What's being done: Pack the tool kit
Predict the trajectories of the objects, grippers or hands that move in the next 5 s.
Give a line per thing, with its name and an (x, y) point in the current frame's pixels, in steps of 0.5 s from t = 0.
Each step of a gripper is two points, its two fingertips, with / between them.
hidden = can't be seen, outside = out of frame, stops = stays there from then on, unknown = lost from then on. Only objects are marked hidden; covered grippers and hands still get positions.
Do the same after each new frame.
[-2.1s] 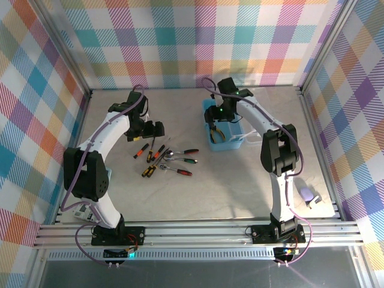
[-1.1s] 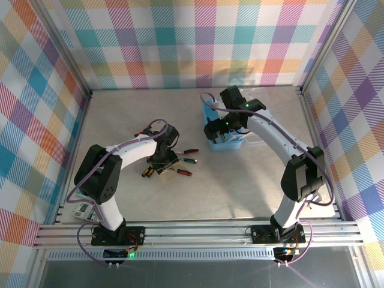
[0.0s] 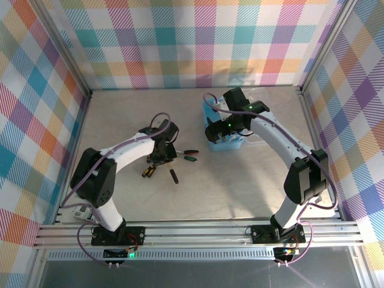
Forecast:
red-handled ratchet wrench: (172, 170) (186, 149) (201, 132) (204, 128) (209, 126) (230, 116) (239, 115) (241, 118) stops
robot's left gripper: (167, 161)/(168, 160) (190, 133)/(191, 133) (200, 119)/(200, 118) (201, 116)/(201, 116) (189, 116)/(200, 111) (152, 124)/(172, 120) (151, 132)/(171, 128) (149, 133)/(170, 129) (146, 152)/(157, 151) (145, 151)/(151, 151) (146, 154)/(150, 154)
robot's right gripper: (211, 135)/(228, 127) (198, 131)/(212, 127) (198, 134)/(208, 133) (196, 134)/(202, 133) (204, 131)/(206, 131) (230, 119)/(233, 119) (238, 120)/(241, 119) (233, 116)/(245, 113) (212, 115)/(232, 110) (212, 122)/(231, 117) (212, 122)/(231, 117)

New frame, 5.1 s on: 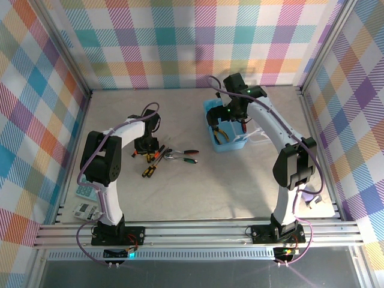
small black and yellow screwdriver: (149, 149) (153, 145) (183, 116) (199, 114) (216, 111) (235, 107) (262, 109) (259, 107) (257, 106) (257, 107) hidden
robot's left gripper: (147, 154)/(149, 154) (152, 149)/(154, 149) (184, 122)/(185, 122) (201, 123)/(202, 123) (201, 123)/(202, 123) (169, 122)/(185, 117) (144, 136)/(164, 133) (142, 138)/(162, 136) (139, 138)/(158, 137) (132, 148)/(145, 148) (132, 144)/(142, 144)
robot's right gripper: (212, 122)/(231, 117) (210, 120)/(229, 115) (203, 111)/(218, 111) (199, 105)/(207, 106) (198, 107)/(198, 107) (230, 97)/(230, 97) (258, 98)/(259, 98) (256, 98)/(256, 98) (251, 100)/(259, 98) (238, 105)/(258, 101) (239, 121)/(260, 119)

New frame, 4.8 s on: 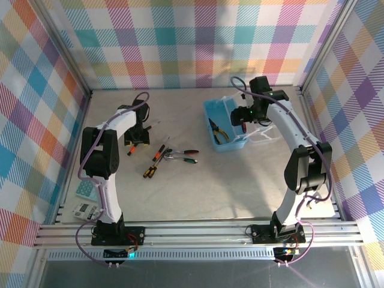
orange and black screwdriver: (136, 145) (138, 145) (144, 141) (165, 120) (186, 107) (207, 105) (228, 102) (266, 103) (272, 110) stops
robot's left gripper: (131, 145)/(143, 144) (136, 144)/(142, 144) (140, 145)/(141, 145) (153, 125)/(154, 125) (188, 99)/(189, 99) (198, 101)/(198, 101) (197, 106)/(200, 101) (146, 125)/(166, 120) (143, 138)/(162, 135) (143, 139)/(163, 137) (154, 144)/(168, 145)
robot's right gripper: (236, 121)/(256, 119) (240, 121)/(261, 119) (241, 121)/(262, 118) (233, 115)/(253, 113) (205, 111)/(215, 110) (197, 110)/(203, 110) (199, 112)/(199, 112) (263, 109)/(264, 109) (272, 116)/(273, 116) (269, 116)/(278, 115) (254, 109)/(276, 104)

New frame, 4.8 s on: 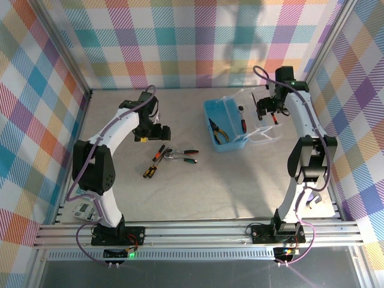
green-handled ratchet wrench: (181, 159) (181, 159) (181, 160) (181, 162) (181, 163) (172, 167) (175, 163) (192, 140) (203, 126) (206, 125) (223, 119)
robot's left gripper: (147, 141)/(166, 140) (158, 157)/(171, 157) (164, 161)/(176, 156) (168, 161)/(174, 158) (171, 157)/(175, 156) (170, 158)/(170, 158) (174, 153)/(175, 153) (196, 116)/(197, 116) (200, 112)/(201, 111) (198, 113)/(202, 110) (141, 122)/(160, 113)
robot's right gripper: (262, 112)/(282, 108) (248, 119)/(269, 114) (246, 123)/(266, 117) (245, 123)/(265, 118) (245, 123)/(265, 118) (245, 122)/(265, 117) (239, 122)/(259, 117) (213, 125)/(228, 120) (194, 132)/(205, 129) (199, 129)/(200, 128) (225, 118)/(227, 117)

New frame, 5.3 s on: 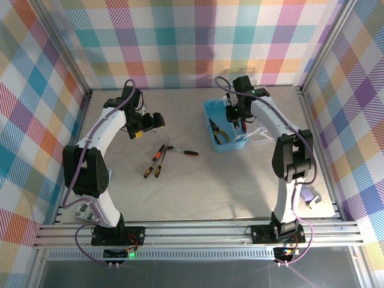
large black and yellow screwdriver: (154, 164) (154, 164) (154, 164) (154, 164) (154, 164) (154, 164) (154, 164) (154, 164) (151, 162) (169, 145) (193, 125)
robot's left gripper: (142, 134)/(161, 127) (142, 135)/(161, 127) (142, 136)/(161, 129) (149, 146)/(163, 144) (159, 154)/(170, 154) (152, 152)/(161, 152) (144, 167)/(152, 167) (147, 169)/(153, 169) (150, 171)/(152, 171) (152, 157)/(154, 157) (192, 134)/(193, 134)
robot's right gripper: (230, 118)/(233, 118) (235, 118)/(240, 117) (229, 115)/(246, 111) (216, 115)/(235, 111) (215, 123)/(234, 119) (215, 123)/(233, 119) (215, 123)/(233, 119) (214, 123)/(233, 119) (214, 122)/(232, 118) (213, 122)/(231, 119) (202, 106)/(216, 107)

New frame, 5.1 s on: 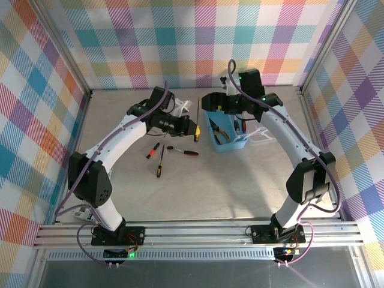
large black and yellow screwdriver: (197, 121) (203, 118) (238, 106) (261, 99) (256, 102) (253, 102) stops
robot's left gripper: (197, 133)/(198, 133) (205, 131)/(206, 131) (175, 125)/(191, 121) (139, 130)/(160, 129) (139, 134)/(160, 133) (140, 138)/(161, 137) (141, 139)/(161, 138) (147, 145)/(166, 144) (150, 146)/(161, 147) (158, 145)/(160, 145) (153, 142)/(154, 142)
robot's right gripper: (200, 105)/(213, 107) (198, 113)/(199, 113) (232, 104)/(232, 104) (258, 92)/(258, 91) (251, 97)/(251, 97) (248, 99)/(248, 99) (248, 99)/(253, 96) (237, 101)/(256, 93) (230, 114)/(249, 108) (230, 115)/(248, 109) (226, 113)/(244, 109)

